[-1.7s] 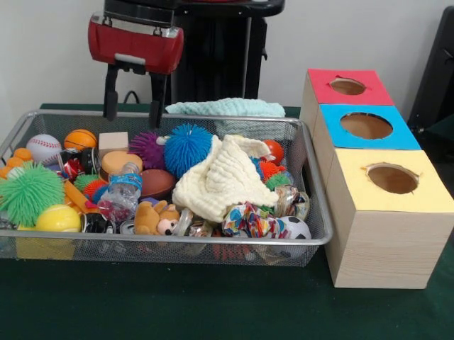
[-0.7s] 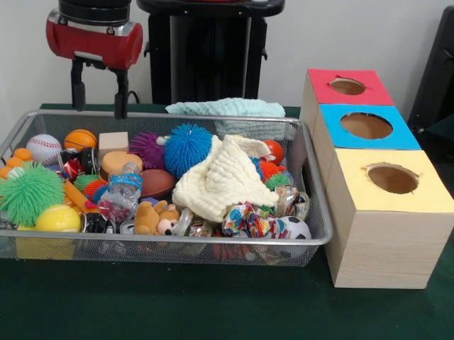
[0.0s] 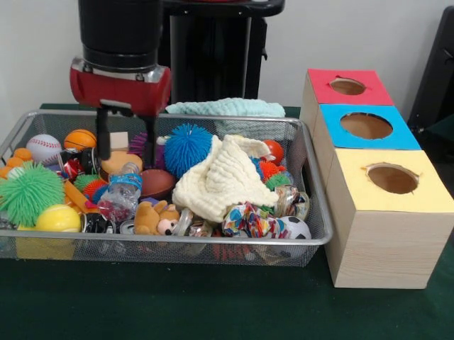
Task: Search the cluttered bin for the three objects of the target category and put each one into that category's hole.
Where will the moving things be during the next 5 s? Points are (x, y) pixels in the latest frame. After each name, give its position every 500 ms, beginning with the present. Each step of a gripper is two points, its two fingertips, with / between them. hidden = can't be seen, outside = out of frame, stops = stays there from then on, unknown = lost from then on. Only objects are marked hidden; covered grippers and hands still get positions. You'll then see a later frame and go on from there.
gripper: (137, 164)/(104, 159) (201, 205)/(166, 201) (201, 250)/(166, 246) (170, 264)/(136, 258) (154, 246)/(117, 239) (143, 215)/(104, 206) (144, 205)/(110, 197) (154, 205)/(124, 197) (163, 211)/(133, 204) (169, 222)/(141, 215) (168, 235)/(141, 228)

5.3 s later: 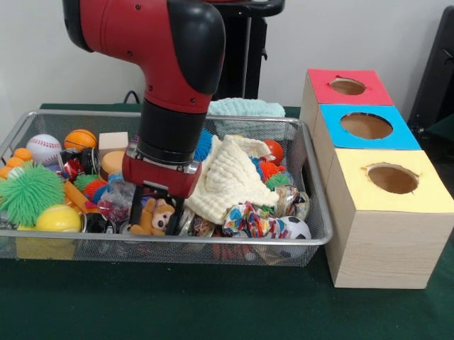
brown plush monkey: (153, 219) (152, 217) (156, 217) (155, 213) (158, 212) (162, 210) (169, 204) (174, 194) (167, 202) stops
crushed clear plastic bottle: (120, 196) (121, 195) (121, 193) (118, 195) (118, 196) (122, 197) (129, 197) (130, 193) stops
gripper: (164, 233)/(137, 226) (162, 220)/(135, 212) (160, 214)/(133, 206) (156, 219)/(130, 210) (155, 225)/(130, 216) (145, 223)/(145, 223) (153, 216)/(153, 216) (173, 177)/(173, 177) (188, 118)/(188, 118) (166, 83)/(166, 83) (139, 110)/(139, 110)

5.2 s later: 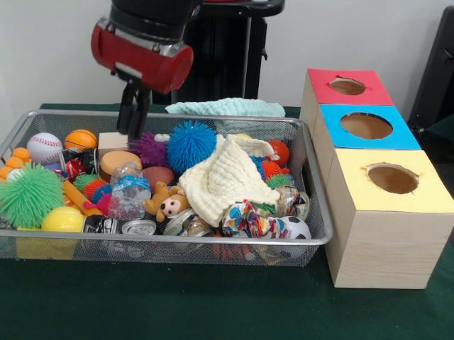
gripper: (117, 143)/(117, 143) (133, 169)/(121, 162) (143, 176)/(118, 162) (143, 177)/(120, 163) (147, 180)/(126, 166) (166, 181)/(149, 167) (195, 190)/(181, 174) (201, 194)/(190, 178) (186, 191)/(177, 175) (162, 183)/(157, 167) (162, 184)/(157, 167)

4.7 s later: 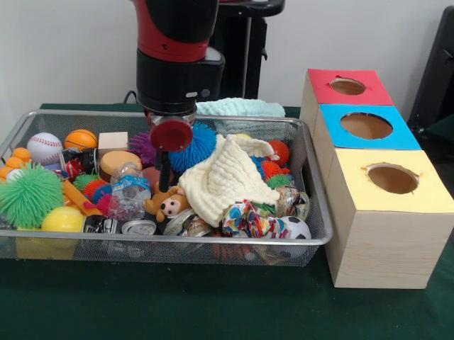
crushed gold can: (187, 225) (187, 225) (187, 226) (180, 230) stops
gripper: (161, 183)/(156, 167) (164, 185)/(160, 169) (190, 203)/(183, 187) (198, 215)/(193, 200) (201, 220)/(195, 205) (210, 192)/(203, 176) (218, 130)/(207, 113) (179, 139)/(170, 122) (137, 156)/(131, 138) (127, 170)/(121, 153) (136, 193)/(130, 176)

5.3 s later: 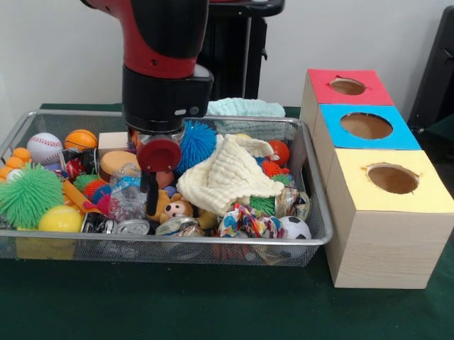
brown plush monkey: (169, 208) (169, 210) (171, 215) (171, 215) (171, 216) (172, 216) (172, 217) (172, 214) (168, 188) (163, 134) (147, 109)
gripper: (147, 206)/(141, 189) (171, 210)/(166, 193) (180, 210)/(175, 194) (181, 212)/(175, 196) (182, 215)/(176, 199) (183, 217)/(176, 200) (178, 218)/(178, 218) (178, 216)/(178, 216) (175, 179)/(175, 179) (173, 126)/(173, 126) (155, 97)/(155, 97)

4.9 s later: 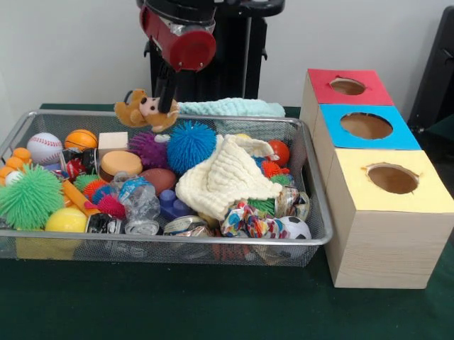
brown plush monkey: (146, 112) (155, 100) (179, 94) (215, 85) (265, 77) (308, 61) (351, 42) (331, 56) (299, 79) (303, 91) (309, 84)
gripper: (156, 102)/(156, 102) (164, 88)/(164, 88) (188, 83)/(188, 83) (224, 74)/(224, 74) (273, 67)/(273, 67) (320, 49)/(320, 49) (358, 30)/(358, 30) (337, 43)/(337, 43) (303, 75)/(303, 75) (310, 84)/(310, 84) (318, 74)/(318, 74)

